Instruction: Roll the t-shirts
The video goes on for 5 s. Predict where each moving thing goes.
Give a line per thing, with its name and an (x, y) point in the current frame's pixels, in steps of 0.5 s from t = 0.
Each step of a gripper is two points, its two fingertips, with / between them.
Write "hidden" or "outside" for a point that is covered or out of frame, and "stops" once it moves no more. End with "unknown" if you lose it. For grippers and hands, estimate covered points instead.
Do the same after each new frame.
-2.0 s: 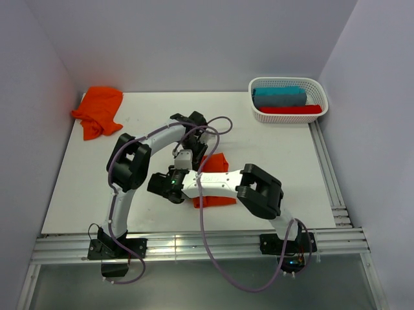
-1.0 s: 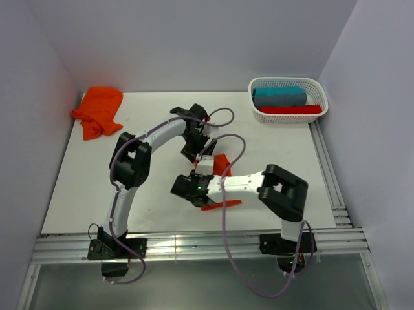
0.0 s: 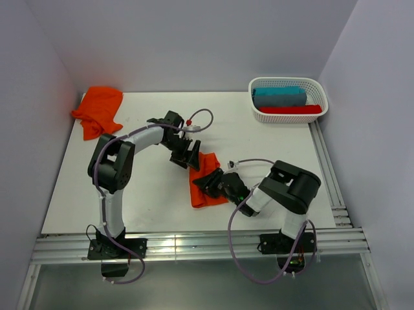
robot's left gripper: (188, 168)/(199, 170) (196, 170)/(199, 171) (196, 170)/(200, 171) (196, 170)/(200, 171) (195, 169)/(202, 172) (194, 159)/(207, 165) (186, 159)/(198, 163) (188, 167)/(199, 170) (194, 170)/(201, 172) stops
robot's right gripper: (193, 182)/(196, 185) (192, 180)/(199, 186) (188, 175)/(201, 179) (185, 179)/(197, 180) (192, 184)/(203, 184) (199, 186)/(207, 188) (197, 183)/(202, 186) (195, 185)/(199, 188) (194, 184)/(199, 188) (194, 179)/(204, 185) (192, 176)/(202, 179)

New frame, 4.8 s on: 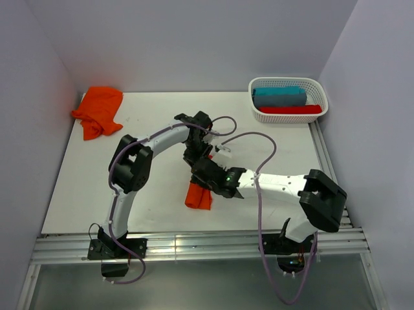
orange rolled t-shirt: (202, 183) (202, 183) (203, 182) (204, 182) (204, 182) (206, 182) (207, 182) (208, 182) (208, 181) (212, 175) (235, 146)
robot's left gripper: (195, 169)/(201, 172) (195, 169)/(201, 172) (193, 165)/(206, 172) (191, 168)/(202, 173) (192, 170)/(201, 173) (192, 169)/(200, 173) (192, 169)/(201, 173) (193, 169)/(201, 173) (191, 167)/(202, 172) (192, 140)/(205, 144) (162, 130)/(176, 135)
robot's right gripper: (193, 176)/(204, 180) (198, 181)/(206, 183) (202, 184)/(208, 185) (203, 184)/(208, 186) (201, 183)/(214, 189) (204, 181)/(218, 187) (203, 175)/(218, 180) (203, 175)/(215, 179) (206, 177)/(209, 178) (209, 176)/(212, 177) (229, 148)/(231, 151)

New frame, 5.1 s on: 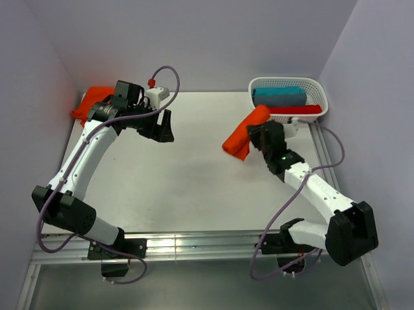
orange rolled t-shirt: (246, 132) (282, 102) (279, 105) (281, 103) (282, 101) (282, 101) (281, 101) stops
robot's left gripper: (160, 134)/(174, 139) (159, 135)/(173, 141) (161, 135)/(174, 141) (162, 131)/(175, 136) (163, 128)/(176, 134) (164, 126)/(177, 131) (165, 125)/(178, 131) (167, 127)/(180, 131) stops
robot's right gripper: (249, 127)/(250, 131) (288, 96)/(288, 100) (284, 103)/(284, 107) (284, 103)/(284, 106) (285, 101)/(284, 105) (285, 100)/(284, 104) (285, 94)/(283, 106) (285, 96)/(284, 108) (287, 96)/(285, 113) (287, 98)/(285, 115) (284, 104)/(284, 115)

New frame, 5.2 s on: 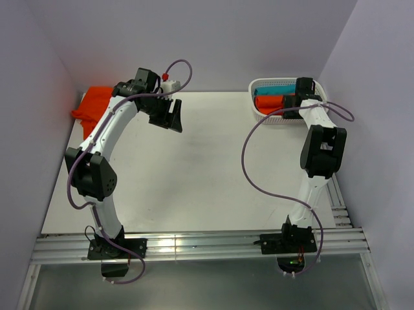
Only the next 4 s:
robot's left gripper: (169, 128)/(182, 131) (170, 130)/(182, 133) (170, 129)/(183, 131) (170, 129)/(183, 132) (170, 130)/(183, 132) (171, 131)/(183, 133) (172, 123)/(185, 126) (169, 119)/(183, 122) (153, 119)/(169, 125)
robot's right gripper: (283, 104)/(283, 115) (284, 99)/(284, 106) (282, 91)/(282, 92) (280, 103)/(280, 105) (281, 106)/(281, 107) (281, 105)/(281, 107) (281, 100)/(282, 105) (287, 83)/(288, 91) (249, 112)/(257, 121)

